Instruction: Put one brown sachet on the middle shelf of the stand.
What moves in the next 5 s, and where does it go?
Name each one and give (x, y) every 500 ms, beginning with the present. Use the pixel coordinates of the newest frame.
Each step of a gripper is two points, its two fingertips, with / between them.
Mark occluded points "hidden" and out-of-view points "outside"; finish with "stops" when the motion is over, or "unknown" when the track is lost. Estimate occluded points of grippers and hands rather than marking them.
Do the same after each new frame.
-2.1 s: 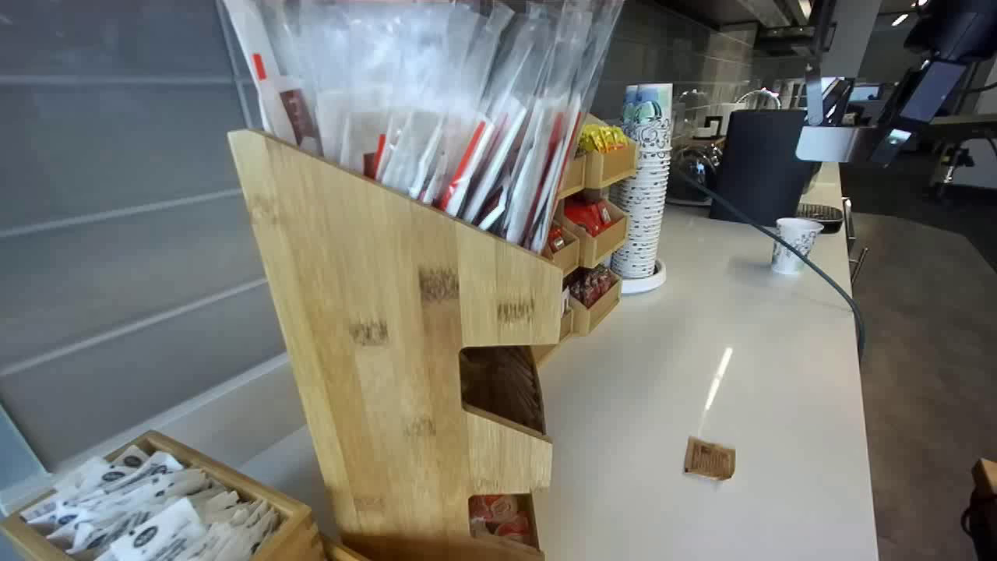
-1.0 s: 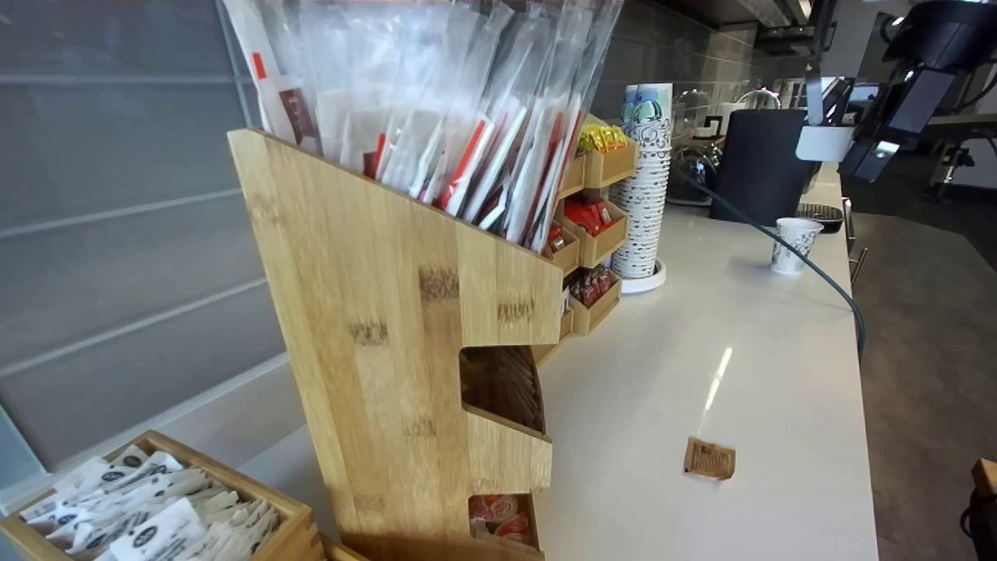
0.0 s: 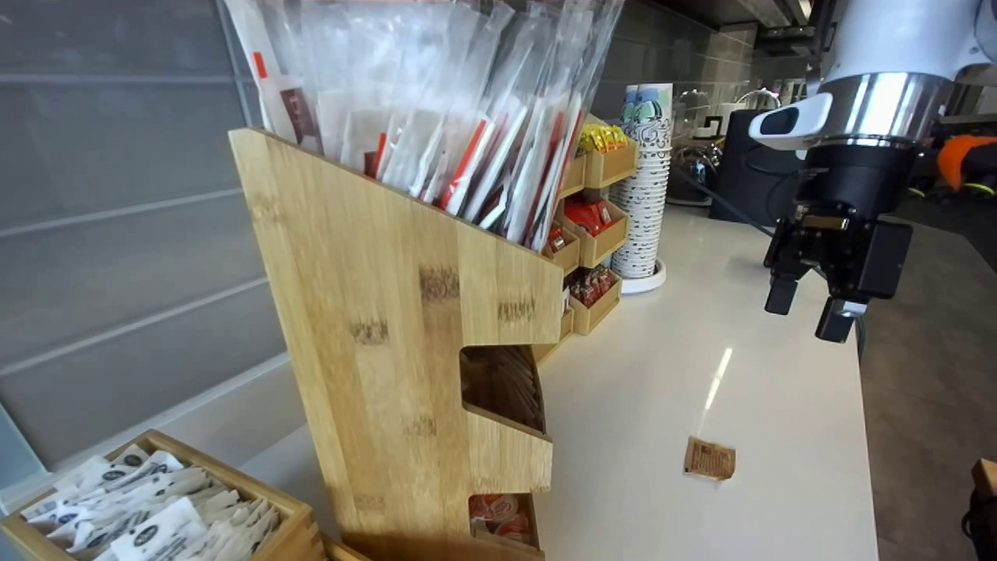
brown sachet: (710, 458) (710, 458) (710, 458) (710, 458) (710, 458) (710, 458) (710, 458) (710, 458) (704, 454) (695, 447) (686, 440)
gripper: (778, 313)/(826, 338) (785, 340)/(831, 368) (762, 395)/(791, 429) (741, 421)/(761, 461) (724, 434)/(760, 484) (701, 432)/(751, 487) (710, 457)/(737, 487) (713, 460)/(738, 488) (721, 470)/(730, 480) (725, 475)/(726, 475) (698, 439)/(699, 440)

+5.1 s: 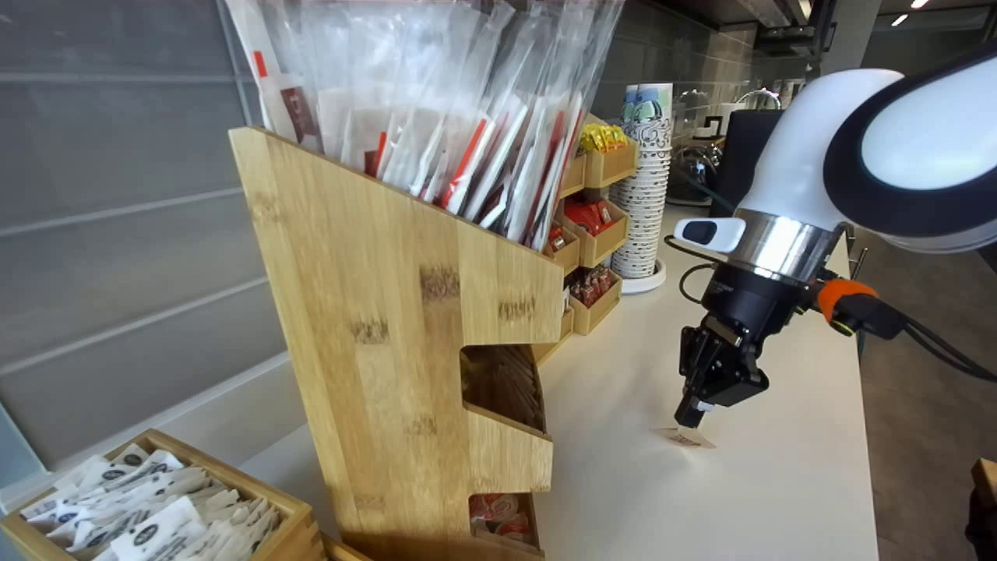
brown sachet: (684, 438) (638, 390) (626, 371) (608, 340) (590, 310) (571, 288) (551, 271) (551, 296) hidden hidden hidden
gripper: (686, 424)/(687, 425) (643, 364)/(643, 364) (634, 346)/(634, 346) (623, 330)/(623, 331) (598, 279)/(598, 279) (580, 253)/(581, 253) (568, 242)/(568, 242) (566, 265)/(566, 265) (560, 267)/(560, 266) (553, 274)/(553, 274) (550, 278)/(550, 278)

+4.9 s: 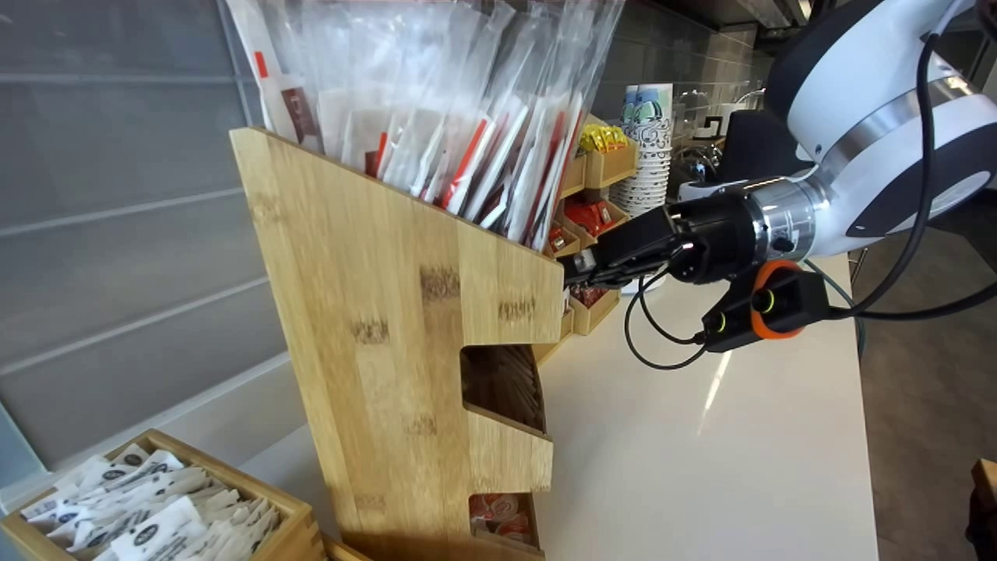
gripper: (550, 280)/(551, 279) (547, 269)/(547, 268) (542, 274)/(542, 273) (540, 281)/(541, 281) (539, 290)/(539, 290) (539, 297)/(539, 297) (543, 313)/(543, 312) (538, 315)/(547, 306) (557, 317)/(575, 302) (590, 319)/(624, 305) (624, 274)/(665, 260)

